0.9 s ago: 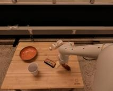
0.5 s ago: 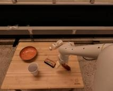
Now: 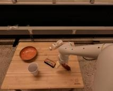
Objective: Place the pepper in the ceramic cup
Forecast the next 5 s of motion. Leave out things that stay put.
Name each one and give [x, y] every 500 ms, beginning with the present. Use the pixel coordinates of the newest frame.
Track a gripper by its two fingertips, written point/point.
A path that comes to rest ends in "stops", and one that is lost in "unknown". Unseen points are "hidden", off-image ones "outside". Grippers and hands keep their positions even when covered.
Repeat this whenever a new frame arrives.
dark red dried pepper: [66, 66] [66, 66] [66, 66] [66, 66] [66, 66] [66, 66] [64, 67] [64, 65] [59, 62] [52, 61] [45, 60]
robot's right gripper: [56, 67]/[66, 63] [56, 67]/[66, 63] [56, 67]/[66, 63] [56, 67]/[66, 63] [59, 66]/[68, 61] [60, 68]/[69, 63] [62, 67]/[67, 65] [64, 64]/[65, 64] [60, 62]/[60, 62] [53, 60]/[54, 59] [45, 59]/[46, 59]

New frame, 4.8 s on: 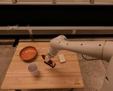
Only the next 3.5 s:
dark red dried pepper: [47, 59] [42, 60] [36, 62] [31, 62] [29, 63] [28, 63] [31, 66] [33, 69]
robot's right gripper: [48, 59]/[48, 58] [42, 61]/[42, 60] [36, 62]/[36, 62] [32, 62]/[32, 61] [28, 66]/[30, 60] [26, 68]/[30, 59] [28, 68]/[32, 59] [30, 67]/[34, 59]

